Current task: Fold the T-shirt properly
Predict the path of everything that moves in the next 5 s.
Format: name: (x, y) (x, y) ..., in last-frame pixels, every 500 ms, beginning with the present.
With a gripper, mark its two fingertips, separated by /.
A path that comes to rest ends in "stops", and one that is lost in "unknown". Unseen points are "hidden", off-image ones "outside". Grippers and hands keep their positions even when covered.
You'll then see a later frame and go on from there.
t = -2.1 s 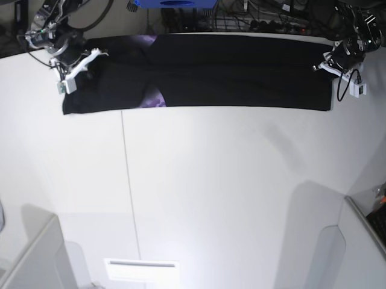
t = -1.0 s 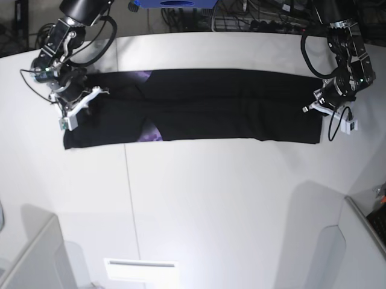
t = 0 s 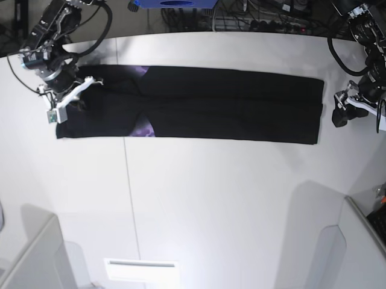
black T-shirt with sun print: (191, 104) (191, 104) (191, 104) (195, 103) (203, 103) (189, 102) (180, 102) (174, 102) (171, 102) (170, 102) (168, 102)
robot's left gripper: (356, 117)/(336, 124) (333, 113)/(315, 120) (319, 118)/(311, 121) (324, 116)/(322, 116) (332, 122)/(330, 122) (292, 117)/(290, 117) (252, 120)/(250, 120) (226, 119)/(224, 118) (218, 117)/(216, 116) (213, 121)/(211, 121) (204, 120)/(202, 119)

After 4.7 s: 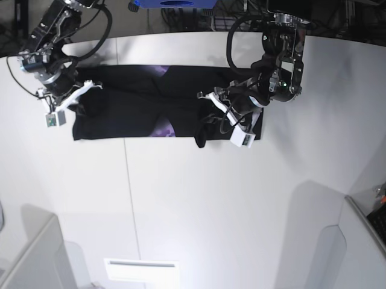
black T-shirt with sun print: (168, 102) (168, 102) (168, 102) (168, 102) (168, 102) (168, 102) (168, 102) (168, 103) (164, 106) (152, 111) (160, 112)
robot's left gripper: (203, 119)/(201, 119) (204, 119)/(202, 119) (204, 119)/(202, 119) (203, 119)/(180, 113) (245, 123)/(245, 123) (317, 105)/(317, 105) (305, 95)/(305, 95) (275, 99)/(275, 99) (255, 103)/(255, 103) (236, 107)/(235, 107) (228, 106)/(228, 106)
robot's right gripper: (83, 118)/(83, 118) (83, 119)/(83, 119) (83, 121)/(83, 121) (83, 121)/(83, 121) (77, 121)/(68, 120) (82, 115)/(68, 109) (86, 113)/(72, 107) (92, 108)/(85, 106) (85, 111)/(83, 111) (84, 128)/(81, 127) (109, 127)/(107, 127)

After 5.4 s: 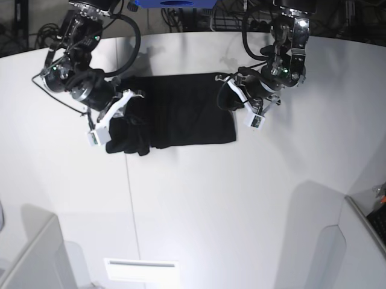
black T-shirt with sun print: (173, 112) (179, 113) (183, 113) (185, 113) (185, 113) (185, 113) (186, 113) (186, 112) (186, 112) (188, 111) (190, 111)
robot's left gripper: (228, 106)/(228, 106) (220, 105)/(220, 105) (221, 107)/(221, 107) (222, 107)/(222, 107) (246, 105)/(246, 105) (278, 85)/(278, 85) (280, 87)/(280, 87) (280, 86)/(280, 86) (288, 88)/(288, 88) (312, 85)/(312, 85) (291, 96)/(290, 95)
robot's right gripper: (143, 126)/(140, 126) (169, 128)/(166, 128) (183, 128)/(181, 128) (191, 127)/(189, 128) (190, 129)/(188, 129) (194, 127)/(192, 127) (195, 126)/(193, 126) (199, 125)/(190, 124) (223, 121)/(214, 122) (252, 114)/(241, 117) (215, 132)/(215, 132)

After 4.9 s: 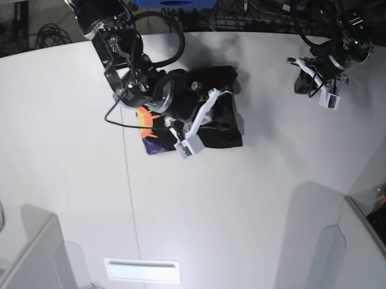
black T-shirt with sun print: (189, 111) (190, 110) (191, 110) (191, 109) (191, 106) (190, 99) (192, 101) (197, 100) (198, 96) stops
robot's left gripper: (298, 91)/(297, 91) (260, 114)/(235, 103) (235, 114)/(213, 114) (213, 111)/(208, 112) (214, 111)/(210, 110) (212, 115)/(209, 112) (207, 125)/(205, 120) (203, 130)/(204, 124) (188, 121)/(190, 116) (192, 119)/(194, 113) (192, 121)/(194, 116)
robot's right gripper: (233, 130)/(233, 130) (186, 129)/(186, 129) (168, 131)/(168, 131) (155, 133)/(155, 133) (137, 134)/(137, 134) (105, 128)/(105, 128) (93, 109)/(93, 109) (102, 95)/(102, 95) (95, 91)/(95, 91) (94, 90)/(94, 90) (94, 88)/(94, 88)

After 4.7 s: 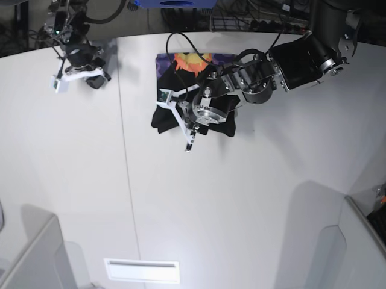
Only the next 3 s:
black T-shirt with sun print: (195, 93) (197, 95) (197, 98) (197, 101) stops
robot's left gripper: (192, 119)/(194, 114) (192, 126)/(196, 117) (178, 172)/(184, 142) (222, 162)/(221, 162) (264, 102)/(264, 101) (270, 35)/(269, 35) outside
robot's right gripper: (94, 89)/(94, 89) (94, 88)/(94, 88) (95, 88)/(95, 88) (89, 91)/(89, 91) (101, 57)/(101, 57) (99, 11)/(99, 11) outside

